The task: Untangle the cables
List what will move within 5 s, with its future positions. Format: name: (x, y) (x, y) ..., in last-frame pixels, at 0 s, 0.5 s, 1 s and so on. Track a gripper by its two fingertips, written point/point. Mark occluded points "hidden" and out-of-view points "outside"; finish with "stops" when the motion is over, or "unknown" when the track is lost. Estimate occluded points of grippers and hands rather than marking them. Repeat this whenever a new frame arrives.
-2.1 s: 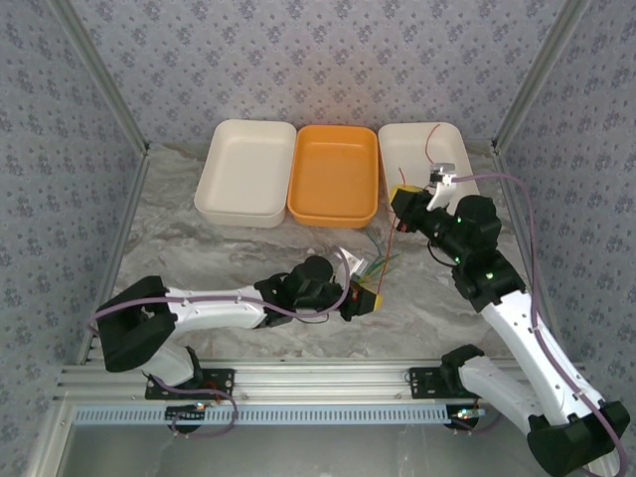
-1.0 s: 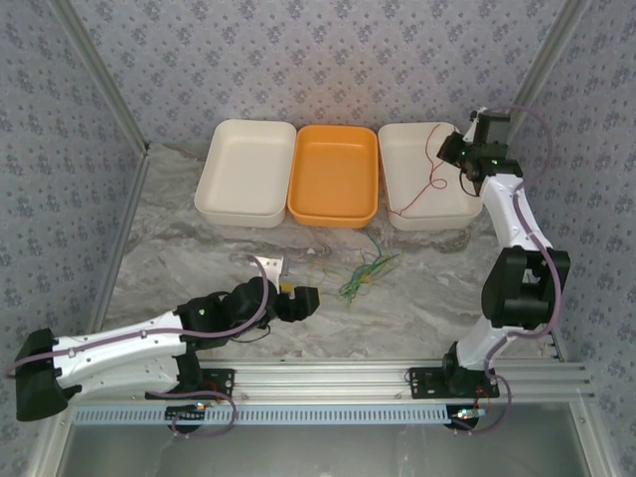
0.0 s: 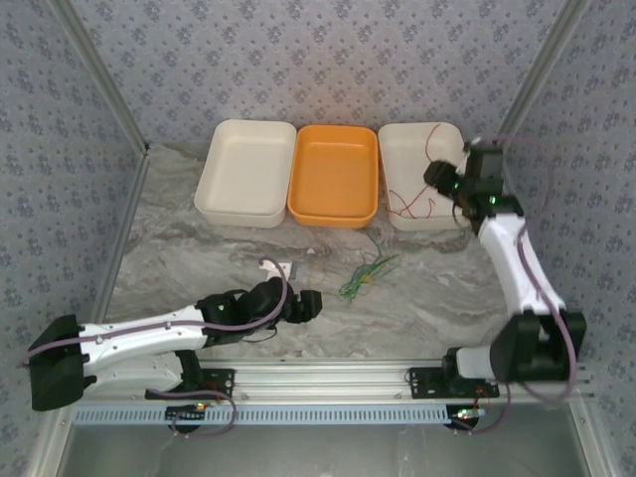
green cable: (365, 272) (365, 272) (360, 272) (355, 272) (350, 257) (349, 258) (347, 262) (336, 257) (331, 254) (319, 257) (308, 259)
green cable: (368, 265) (368, 265) (362, 267) (357, 267) (351, 266) (351, 269) (351, 274) (344, 278) (341, 281) (352, 267) (363, 254)
thin green cable: (368, 275) (368, 275) (363, 277) (356, 282) (354, 275) (355, 276) (355, 279) (349, 276) (345, 276) (353, 270) (361, 265)
yellow cable: (364, 277) (364, 277) (363, 277) (361, 276) (355, 262) (354, 260) (353, 262) (346, 267) (345, 269) (353, 264) (361, 259)
robot's left gripper: (293, 295)/(318, 296) (308, 291)/(328, 289) (311, 291)/(330, 290) (312, 289)/(330, 287) (313, 268)/(330, 271) (336, 267)/(347, 272) (346, 270)/(346, 270) (331, 261)/(331, 261) (328, 261)/(329, 261) (322, 260)/(322, 260) (285, 253)/(285, 253)
robot's right gripper: (431, 171)/(446, 180) (387, 264)/(402, 273) (375, 261)/(384, 267) (368, 256)/(368, 257) (355, 238)/(355, 238) (348, 241)/(349, 241) (347, 242)/(347, 242) (349, 237)/(360, 237) (331, 263)/(340, 262) (335, 262)/(336, 262) (369, 243)/(370, 243)

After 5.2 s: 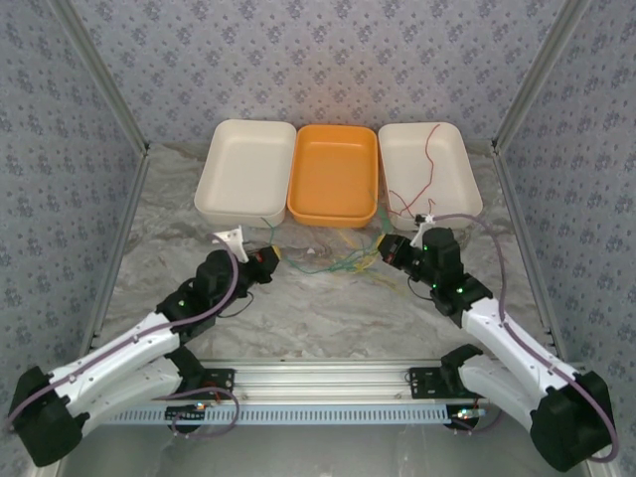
green cable: (303, 260) (249, 245) (263, 240) (296, 242) (297, 245) (298, 245) (301, 244) (318, 240) (332, 237) (335, 239) (324, 224)
green cable: (368, 248) (390, 247) (384, 259) (370, 270) stops
thin green cable: (364, 262) (395, 254) (393, 269) (384, 278) (383, 279) (383, 279) (383, 279) (386, 279) stops
yellow cable: (364, 256) (391, 254) (390, 268) (382, 279) (380, 280) (380, 280) (380, 280) (383, 278) stops
robot's left gripper: (276, 248)/(276, 248) (223, 250)/(223, 250) (252, 242)/(253, 242) (269, 244)/(269, 244) (271, 248)/(272, 248) (254, 258)/(254, 258) (235, 272)/(238, 255) (275, 229)/(293, 231) (274, 242)/(303, 255) (304, 247)/(326, 255) (323, 255)/(342, 271)
robot's right gripper: (379, 240)/(380, 240) (419, 240)/(419, 240) (398, 245)/(410, 253) (346, 232)/(361, 240) (317, 225)/(326, 232) (326, 229)/(326, 229) (330, 218)/(330, 218) (335, 202)/(336, 202) (339, 211)/(340, 211) (337, 216)/(338, 215) (332, 217)/(333, 217)

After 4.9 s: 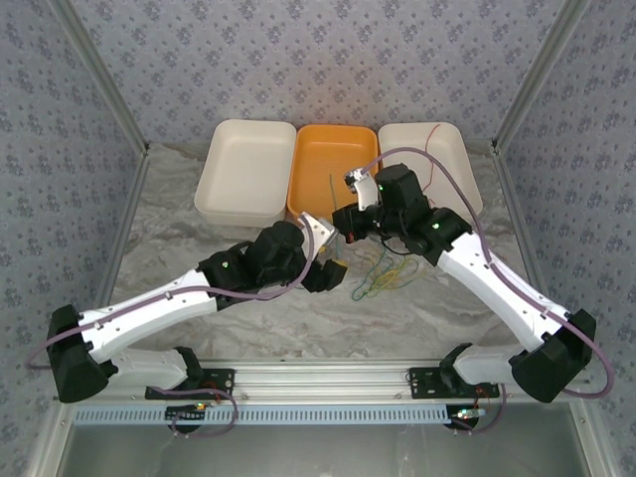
green cable: (334, 231) (282, 197) (231, 164) (237, 170) (242, 175) (248, 181) stops
green cable: (369, 271) (369, 271) (369, 271) (369, 271) (369, 271) (369, 271) (369, 272) (370, 272) (342, 271) (317, 262) (306, 270)
thin green cable: (389, 278) (389, 278) (389, 278) (389, 278) (389, 278) (389, 278) (389, 278) (389, 278) (386, 279) (381, 283) (372, 286)
yellow cable: (385, 277) (385, 277) (385, 277) (384, 277) (383, 277) (383, 277) (384, 279) (386, 281) (378, 284) (370, 284) (370, 285)
robot's left gripper: (325, 249)/(345, 266) (329, 263)/(330, 264) (256, 187)/(257, 187) (260, 152)/(261, 152) (257, 167)/(277, 163) (336, 248)/(355, 251) (359, 255)/(380, 259) (366, 261)/(382, 263) (336, 252)/(337, 252) (299, 229)/(300, 228) (298, 241)/(299, 240)
robot's right gripper: (332, 218)/(332, 218) (332, 211)/(338, 210) (354, 224)/(379, 219) (351, 244)/(376, 239) (394, 258)/(415, 265) (392, 258)/(409, 266) (397, 261)/(416, 279) (403, 267)/(410, 275) (409, 262)/(409, 262) stops

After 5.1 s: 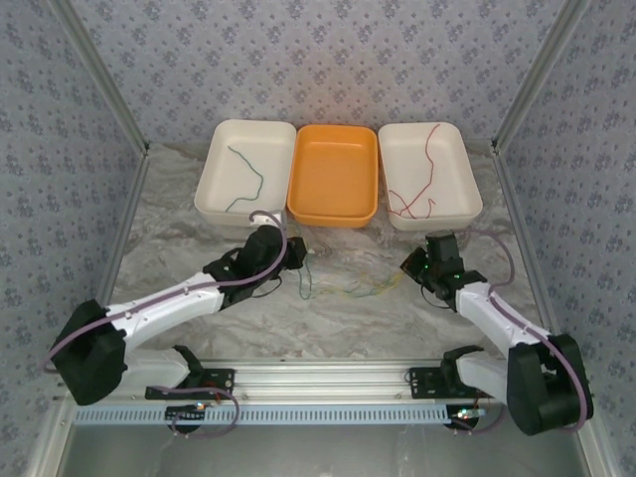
green cable: (304, 271) (313, 285) (310, 290) (303, 282) (277, 241) (263, 235) (262, 228) (271, 227) (288, 229) (305, 231) (300, 230)
thin green cable: (370, 287) (348, 298) (348, 298) (341, 297) (305, 285) (293, 282) (290, 281) (295, 281) (305, 285) (315, 289) (313, 288)
yellow cable: (370, 285) (365, 286) (365, 286) (369, 281) (394, 256) (381, 263) (373, 264) (377, 277) (382, 278) (388, 279) (388, 278)
robot's left gripper: (298, 243)/(302, 243) (297, 260)/(310, 258) (304, 289)/(314, 289) (309, 285)/(310, 285) (276, 255)/(277, 255) (265, 253)/(265, 253) (259, 249)/(260, 249) (273, 251)/(273, 251) (291, 256)/(291, 256) (297, 254)/(298, 254) (289, 250)/(289, 251)
robot's right gripper: (408, 263)/(408, 263) (396, 265)/(396, 266) (396, 264)/(396, 265) (402, 264)/(402, 264) (431, 245)/(431, 245) (423, 247)/(423, 247) (435, 239)/(435, 239) (417, 255)/(421, 257) (356, 233)/(374, 234) (318, 235)/(331, 231) (346, 222)/(346, 222)

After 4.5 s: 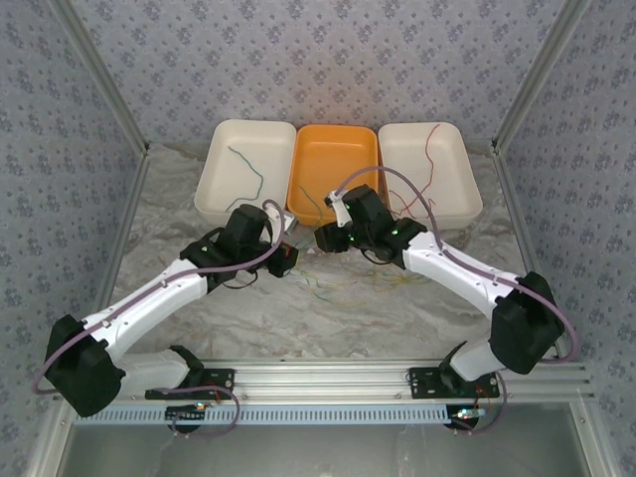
green cable: (305, 231) (300, 230) (277, 221) (312, 240) (347, 260) (342, 254) (328, 241) (313, 228) (311, 230) stops
thin green cable: (315, 289) (313, 288) (301, 286) (322, 294) (344, 302) (337, 300) (324, 294) (310, 289) (344, 279) (377, 269) (403, 262)
yellow cable: (388, 279) (388, 278) (383, 216) (375, 222) (367, 227) (365, 235) (363, 243) (362, 250) stops
robot's left gripper: (297, 254)/(298, 254) (289, 251)/(290, 251) (270, 244)/(270, 244) (308, 270)/(309, 270) (331, 282)/(331, 283) (323, 280)/(324, 281) (296, 256)/(297, 257) (304, 251)/(305, 252) (303, 253)/(303, 253) (302, 261)/(302, 261) (301, 258)/(301, 258)
robot's right gripper: (318, 235)/(331, 230) (344, 223)/(345, 223) (404, 225)/(405, 225) (371, 229)/(372, 229) (362, 199)/(362, 199) (392, 227)/(393, 227) (380, 251)/(395, 253) (307, 301)/(322, 285) (297, 277)/(298, 277) (363, 226)/(364, 226) (404, 230)/(405, 230)

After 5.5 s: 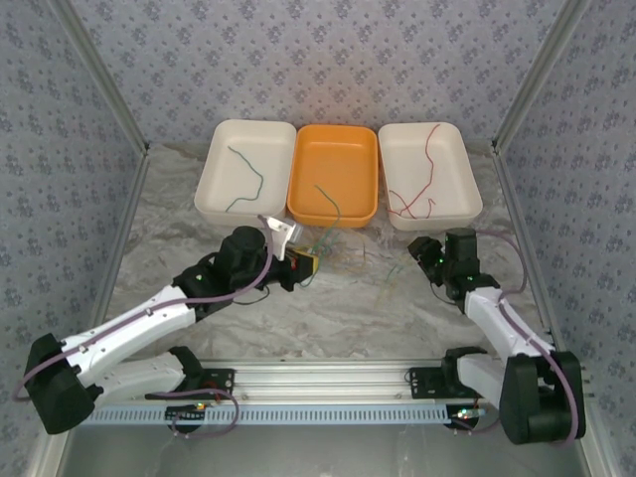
green cable: (323, 236) (326, 236) (328, 239) (328, 236) (317, 230) (303, 223) (303, 215) (308, 197) (321, 207) (351, 232) (358, 236)
robot's left gripper: (317, 260)/(317, 261) (323, 263)/(323, 263) (324, 264)/(325, 264) (325, 264)/(325, 265) (312, 245)/(313, 245) (301, 235)/(301, 235) (304, 220)/(304, 220) (313, 195)/(314, 195) (326, 221)/(326, 222) (341, 245)/(342, 246) (347, 248)/(348, 249)
robot's right gripper: (412, 246)/(421, 258) (356, 249)/(368, 253) (339, 244)/(346, 247) (340, 239)/(341, 239) (364, 245)/(364, 245) (360, 267)/(360, 268) (351, 270)/(351, 271) (365, 254)/(368, 265) (371, 206)/(390, 207) (359, 185)/(371, 188) (379, 175)/(379, 175)

